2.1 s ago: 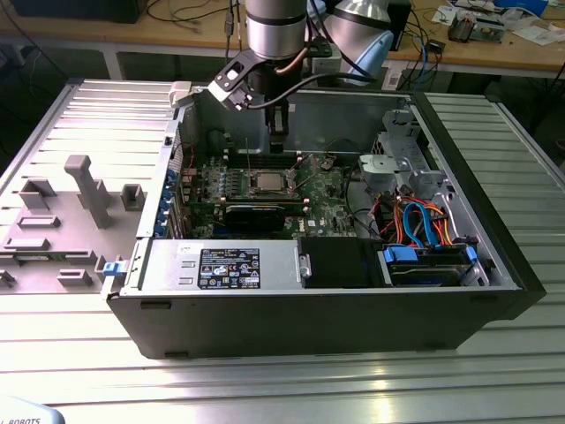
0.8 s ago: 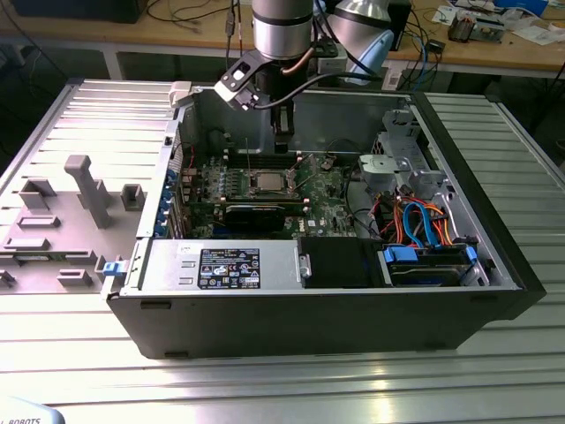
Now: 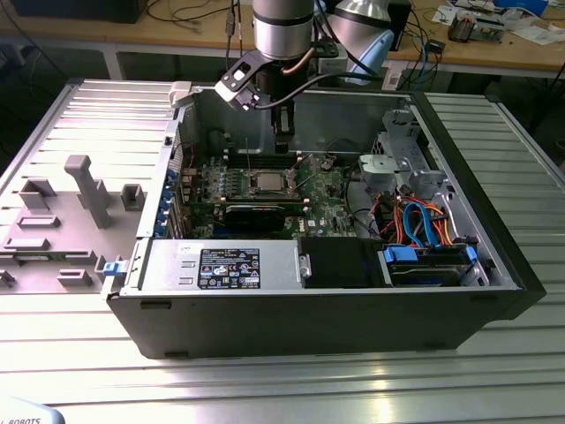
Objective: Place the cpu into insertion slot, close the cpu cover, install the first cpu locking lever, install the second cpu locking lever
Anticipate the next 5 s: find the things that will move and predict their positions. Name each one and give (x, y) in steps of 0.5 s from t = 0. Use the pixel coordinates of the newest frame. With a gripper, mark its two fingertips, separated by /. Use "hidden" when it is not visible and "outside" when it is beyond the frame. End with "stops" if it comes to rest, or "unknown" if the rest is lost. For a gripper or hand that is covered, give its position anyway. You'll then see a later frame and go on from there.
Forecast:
gripper: (282, 152)/(282, 152) (287, 152)/(287, 152) (288, 152)/(288, 152) (289, 152)/(289, 152) (289, 152)/(289, 152) (289, 152)/(289, 152) (291, 152)/(291, 152) (292, 152)/(292, 152) stops

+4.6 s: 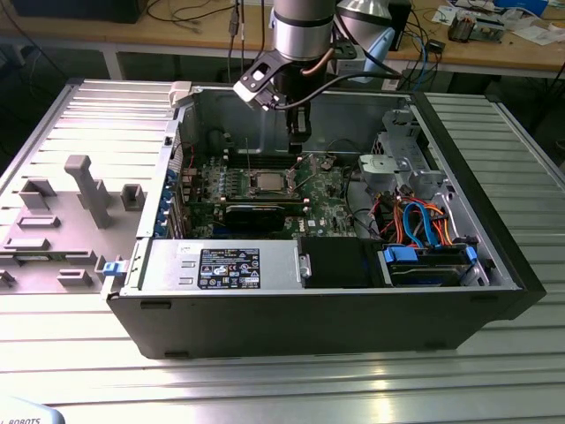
gripper: (295, 152)/(295, 152) (296, 152)/(296, 152) (298, 152)/(298, 152) (299, 152)/(299, 152) (299, 152)/(299, 152) (300, 152)/(300, 152) (302, 152)/(302, 152) (305, 152)/(305, 152) stops

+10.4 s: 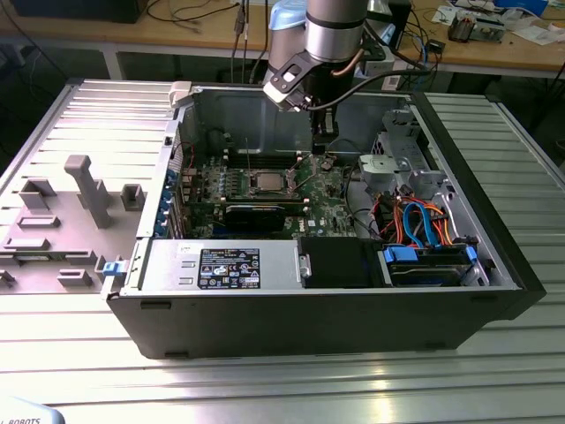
gripper: (317, 152)/(317, 152) (320, 153)/(320, 152) (322, 153)/(322, 152) (322, 153)/(322, 152) (323, 153)/(323, 152) (325, 153)/(325, 153) (329, 156)/(329, 156) (329, 160)/(329, 160) (327, 165)/(327, 165) stops

